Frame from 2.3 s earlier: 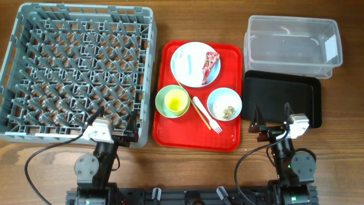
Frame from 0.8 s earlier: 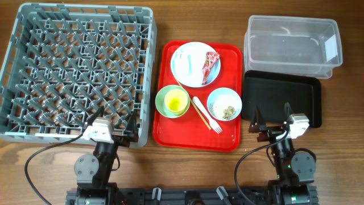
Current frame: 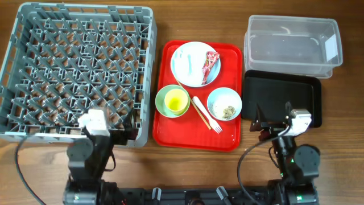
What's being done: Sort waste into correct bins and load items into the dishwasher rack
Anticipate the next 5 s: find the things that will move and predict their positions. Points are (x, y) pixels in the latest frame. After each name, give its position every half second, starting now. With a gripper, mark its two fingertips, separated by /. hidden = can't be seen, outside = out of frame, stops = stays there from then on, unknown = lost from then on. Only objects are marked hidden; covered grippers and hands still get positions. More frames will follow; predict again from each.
crumpled white napkin: (182, 63) (182, 63) (182, 63) (182, 63) (182, 63) (182, 63) (190, 46) (249, 18) hidden (275, 57) (275, 57)
robot's left gripper: (103, 107)/(132, 109) (103, 98)/(132, 96) stops
robot's right gripper: (257, 104)/(286, 103) (250, 87)/(279, 88) (243, 85)/(270, 87) (217, 58)/(246, 55) (177, 62)/(200, 57) (181, 71)/(194, 70) (188, 71)/(189, 71) (261, 33)/(261, 33) (228, 29)/(250, 35) (201, 65)/(217, 68) (204, 73)/(209, 74)

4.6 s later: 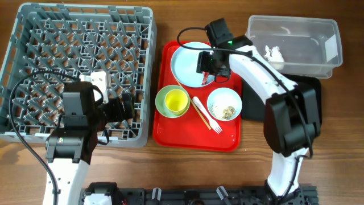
red wrapper: (209, 66) (207, 66) (230, 58) (259, 48) (265, 45) stops
light blue bowl: (224, 104) (224, 104) (224, 104) (224, 104) (224, 104) (224, 104) (224, 104) (224, 104) (229, 93) (245, 88) (261, 87)
rice and food scraps: (226, 111) (226, 111) (226, 111) (226, 111) (226, 111) (226, 111) (226, 111) (226, 111) (231, 100) (248, 95) (266, 98)
robot's right gripper: (200, 68)/(215, 71) (206, 73)/(207, 74) (230, 49)/(230, 49) (271, 21)/(292, 34) (257, 58)/(286, 69) (199, 96)/(226, 97) (200, 102)/(214, 103) (204, 104)/(210, 104) (208, 98)/(208, 98) (243, 70)/(243, 70) (256, 81)/(256, 81)

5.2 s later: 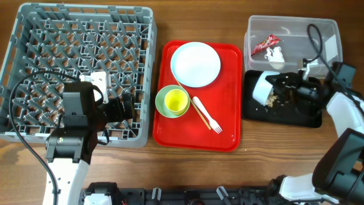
light blue bowl: (265, 87) (271, 82) (266, 80) (253, 80) (240, 79) (248, 79) (262, 79) (263, 73) (244, 66) (229, 65) (214, 66)
robot's right gripper: (267, 78)/(267, 78) (281, 72)/(281, 72) (282, 70)/(282, 70) (264, 73)/(264, 73) (231, 76)/(231, 76) (244, 67)/(244, 67) (274, 65)/(274, 65) (273, 64)/(273, 64) (250, 61)/(250, 61) (216, 64)/(216, 64) (193, 62)/(194, 62)

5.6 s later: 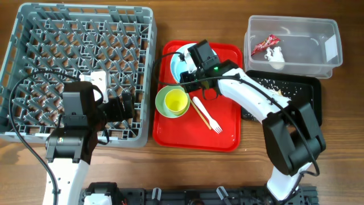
yellow cup: (176, 101) (178, 95) (179, 88) (179, 80) (173, 69) (169, 66) (167, 69) (168, 68) (153, 66) (117, 80) (99, 96)
robot's left gripper: (104, 98)/(132, 96) (104, 98)/(132, 96) (104, 98)/(132, 96) (111, 91)/(138, 91) (149, 68)/(164, 80) (155, 62)/(165, 82) (159, 64)/(165, 82) (160, 68)/(164, 81) (148, 69)/(155, 75) (105, 94)/(119, 88) (81, 105)/(95, 97)
robot's right gripper: (181, 83)/(189, 80) (188, 85)/(197, 82) (185, 102)/(188, 102) (200, 62)/(200, 62) (186, 63)/(186, 63) (178, 69)/(178, 69) (175, 72)/(176, 72) (175, 72)/(175, 72) (184, 67)/(191, 70) (238, 68)/(251, 71) (243, 67)/(259, 70)

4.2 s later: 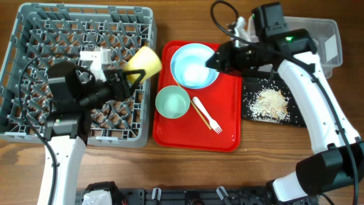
yellow cup: (143, 65) (100, 89) (98, 100) (96, 107) stops
green bowl: (172, 102) (172, 102) (172, 102) (172, 102) (172, 102) (172, 102) (167, 98) (137, 72) (117, 53) (111, 43) (110, 39)
robot's left gripper: (132, 71)/(142, 72) (90, 101)/(105, 94) (85, 108)/(99, 101) (78, 107)/(104, 93) (125, 78)/(153, 75) (183, 102)/(197, 106) (189, 107)/(189, 107) (141, 55)/(141, 55) (118, 44)/(118, 44) (109, 40)/(109, 40) (110, 39)/(110, 39)
robot's right gripper: (208, 65)/(218, 69) (243, 67)/(258, 70) (243, 67)/(259, 70) (241, 68)/(262, 71) (264, 62)/(285, 71) (265, 63)/(285, 72) (265, 63)/(285, 73) stops

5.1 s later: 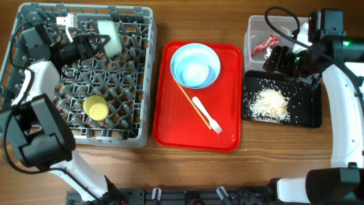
light blue bowl: (196, 66) (196, 66) (196, 66) (196, 66) (196, 66) (192, 67) (160, 58) (129, 49) (125, 42) (121, 32) (126, 28)
green bowl: (110, 39) (100, 50) (98, 52) stops
robot's left gripper: (109, 37)/(109, 37) (90, 51)/(89, 43) (77, 54)/(84, 40) (163, 47)/(187, 50) (197, 72)/(212, 77) (199, 75)/(199, 75) (182, 38)/(182, 38) (124, 37)/(125, 37) (123, 34)/(123, 33) (120, 25)/(120, 25) (125, 20)/(125, 20)
robot's right gripper: (264, 66)/(286, 75) (264, 66)/(286, 75) (265, 66)/(287, 75) (269, 64)/(298, 78) (277, 65)/(305, 81) stops

